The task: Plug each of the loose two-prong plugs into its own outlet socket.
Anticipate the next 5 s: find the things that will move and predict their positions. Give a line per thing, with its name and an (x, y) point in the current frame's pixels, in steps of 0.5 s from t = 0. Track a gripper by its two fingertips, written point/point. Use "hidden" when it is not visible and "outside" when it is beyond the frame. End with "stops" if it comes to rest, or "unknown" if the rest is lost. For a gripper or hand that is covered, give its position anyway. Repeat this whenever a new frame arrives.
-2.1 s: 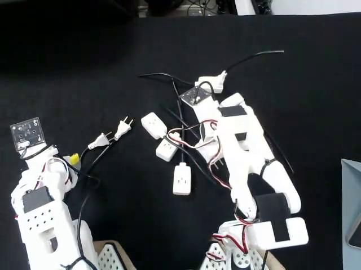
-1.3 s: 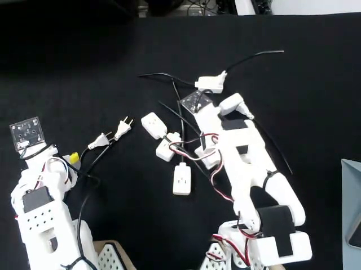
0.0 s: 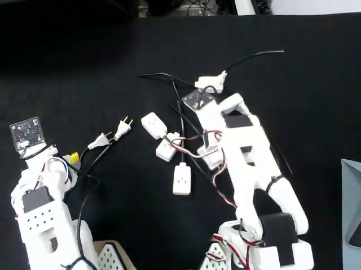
white two-prong plug with black cord: (214, 158) hidden hidden hidden (212, 163) (200, 161) (180, 157) (159, 154) (153, 155) (156, 155) (158, 156)
left gripper: (77, 154)/(69, 156) (77, 154)/(69, 156) (77, 154)/(69, 156) (77, 154)/(69, 156) (77, 154)/(69, 156) (88, 148)/(77, 150) (106, 140)/(89, 141) (124, 131)/(101, 132) (141, 132)/(113, 131) (149, 137)/(116, 133) (153, 146)/(117, 140)
right gripper: (209, 161)/(221, 155) (208, 164)/(219, 157) (207, 166)/(218, 159) (207, 165)/(217, 159) (207, 165)/(217, 159) (195, 163)/(205, 157) (176, 161)/(185, 155) (156, 159)/(165, 152) (149, 160)/(158, 152) (152, 159)/(161, 152) (153, 160)/(162, 153)

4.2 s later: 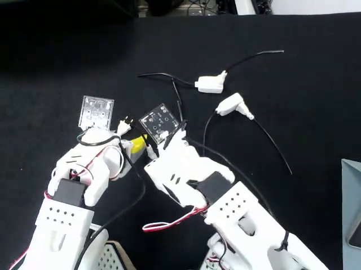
white two-prong plug with black cord: (153, 156) (157, 155) (165, 151) (200, 126) (232, 117) (234, 117) (231, 117) (230, 117) (229, 117) (228, 118) (226, 118)
white outlet socket with black cord: hidden hidden hidden (182, 179) (182, 179) (175, 179) (156, 180) (147, 182) (139, 183) (131, 183) (123, 177)
white outlet socket with black cord: hidden hidden hidden (154, 125) hidden (154, 125) (153, 125) (150, 125) (148, 124) stops
left gripper: (147, 136)/(117, 132) (150, 140)/(116, 135) (151, 149)/(115, 142) (150, 155)/(118, 144) (182, 173)/(163, 159) (188, 184)/(169, 171) (167, 179)/(153, 168) (158, 180)/(144, 170) (148, 180)/(135, 171) (141, 179)/(129, 171) (135, 171)/(122, 164)
right gripper: (150, 160)/(159, 153) (153, 159)/(162, 152) (160, 154)/(169, 148) (194, 128)/(205, 125) (225, 116)/(236, 116) (227, 116)/(238, 117) (224, 117)/(236, 117) (223, 117)/(235, 117) (222, 118)/(234, 117) (222, 118)/(234, 118) (219, 119)/(231, 118)

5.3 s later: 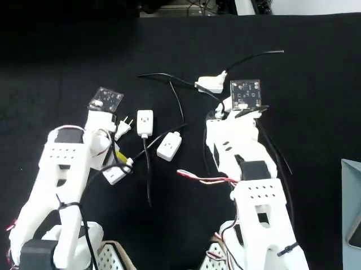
white two-prong plug with black cord: (221, 118) (192, 128) (196, 127) (201, 126) (204, 125) (158, 149) (132, 165) (133, 159) (135, 154) stops
white outlet socket with black cord: (117, 171) (117, 171) (125, 167) (133, 163) (139, 160) (139, 160) hidden hidden hidden hidden hidden
white outlet socket with black cord: (145, 123) (145, 123) (144, 120) (142, 116) (141, 114) stops
left gripper: (127, 162)/(113, 157) (115, 157)/(103, 155) (125, 160)/(113, 157) (135, 163)/(124, 158) (138, 164)/(126, 159) (95, 161)/(83, 160) (85, 166)/(77, 167) stops
right gripper: (214, 119)/(226, 118) (186, 130)/(197, 127) (190, 129)/(202, 126) (195, 128)/(206, 125) (197, 127)/(209, 124) (153, 153)/(162, 145) (129, 170)/(136, 160) (129, 163)/(137, 154) (130, 158)/(138, 149) stops

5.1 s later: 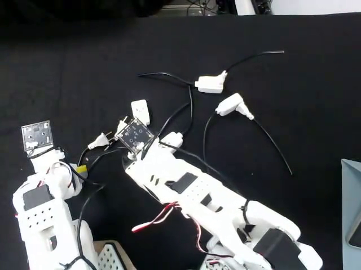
white two-prong plug with black cord: (134, 155) (134, 156) hidden hidden hidden (129, 130) (154, 114) hidden hidden (196, 86) (195, 86)
white outlet socket with black cord: hidden hidden hidden hidden hidden (124, 145) (147, 129) hidden hidden (205, 97) (205, 97)
left gripper: (86, 167)/(77, 167) (86, 167)/(77, 167) (87, 169)/(78, 169) (89, 173)/(80, 172) (89, 173)/(80, 172) (89, 173)/(80, 172) (89, 173)/(80, 172) (89, 173)/(80, 172) (89, 173)/(80, 172) (89, 173)/(80, 172) (78, 174)/(69, 175)
right gripper: (129, 160)/(137, 151) (129, 160)/(137, 151) (129, 162)/(138, 153) (129, 163)/(138, 152) (125, 159)/(134, 147) (120, 155)/(131, 141) (141, 137)/(153, 123) (170, 113)/(183, 103) (194, 93)/(207, 88) (194, 98)/(212, 92) (138, 127)/(152, 115)

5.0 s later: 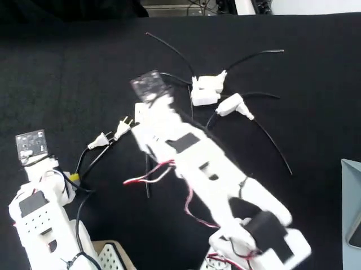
white two-prong plug with black cord: (123, 129) hidden hidden hidden hidden (144, 151) hidden hidden hidden hidden hidden
white outlet socket with black cord: (143, 116) (143, 116) (143, 116) hidden hidden hidden hidden (150, 115) stops
right gripper: (138, 127)/(152, 115) (117, 135)/(131, 122) (112, 134)/(126, 121) (119, 132)/(129, 124) (130, 140)/(139, 133) (147, 144)/(157, 139) (176, 141)/(187, 138) (203, 142)/(215, 140) (224, 157)/(236, 154) (243, 182)/(249, 170) (249, 184)/(252, 170)

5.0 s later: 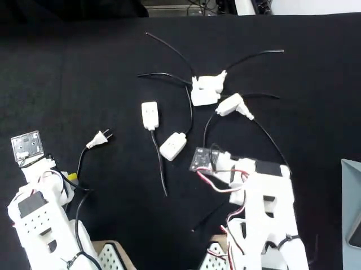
right gripper: (249, 184)/(252, 170) (249, 183)/(253, 169) (241, 180)/(250, 168) (238, 192)/(245, 178) (226, 204)/(229, 188) (219, 209)/(218, 194) (214, 212)/(211, 197) (205, 200)/(206, 188) (195, 181)/(202, 172) (215, 179)/(222, 170) (230, 183)/(237, 174)

